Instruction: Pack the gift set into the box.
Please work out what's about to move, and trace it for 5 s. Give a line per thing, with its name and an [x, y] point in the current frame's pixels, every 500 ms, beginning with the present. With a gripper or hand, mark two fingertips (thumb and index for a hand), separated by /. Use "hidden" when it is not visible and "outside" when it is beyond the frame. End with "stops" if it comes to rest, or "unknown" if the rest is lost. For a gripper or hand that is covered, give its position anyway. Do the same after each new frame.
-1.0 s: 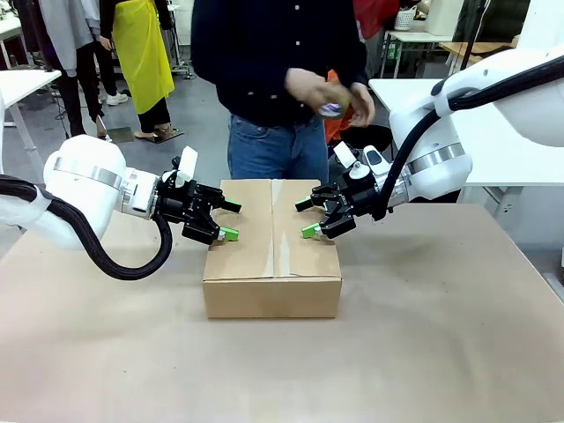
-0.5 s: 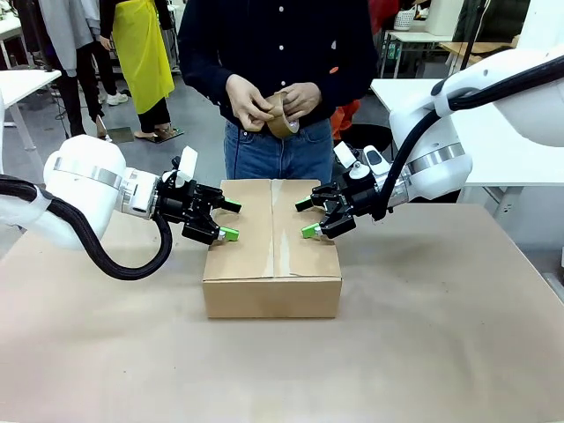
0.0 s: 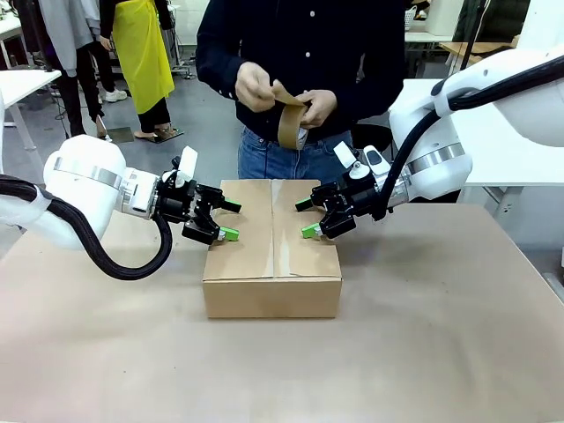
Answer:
brown packing tape roll: [293, 127] [287, 140] [282, 150] [279, 155] [278, 155] [278, 157] [277, 158] [276, 159] [276, 159] [279, 165] [286, 178]
hand on the left: [274, 92]/[271, 98] [276, 212]/[272, 218] [277, 291]/[272, 298] [290, 295]/[277, 304] [308, 280]/[284, 305] [308, 247]/[285, 290] [304, 214]/[285, 261] [301, 188]/[284, 233] [297, 173]/[283, 216] [294, 174]/[282, 216] [293, 169]/[284, 205]
hand on the right: [295, 99]/[300, 120] [286, 122]/[295, 141] [279, 140]/[291, 158] [277, 147]/[289, 163] [276, 147]/[289, 164] [276, 150]/[288, 167] [275, 150]/[287, 167] [272, 146]/[285, 164] [272, 148]/[283, 163] [278, 159]/[284, 170] [282, 168]/[289, 180]

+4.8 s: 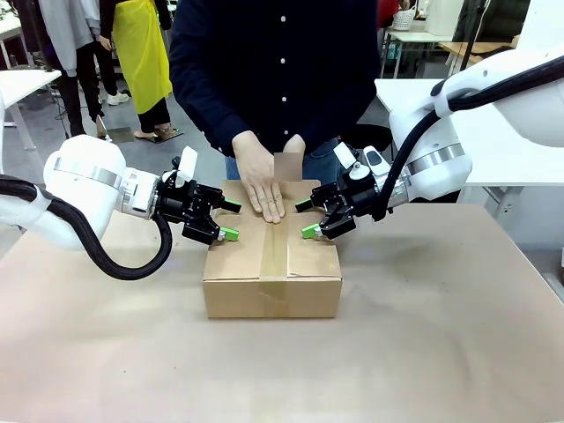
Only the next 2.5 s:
hand on the left: [294, 173]/[283, 216] [292, 164]/[286, 189] [277, 171]/[282, 180] outside outside outside
robot's left gripper: [238, 237]/[241, 209] [238, 237]/[241, 209] [238, 237]/[241, 209] [238, 237]/[241, 208] [240, 236]/[244, 207] [169, 190]/[179, 159]
robot's right gripper: [298, 211]/[303, 233] [298, 210]/[303, 233] [298, 210]/[303, 233] [298, 210]/[303, 233] [296, 210]/[302, 233] [358, 173]/[365, 197]

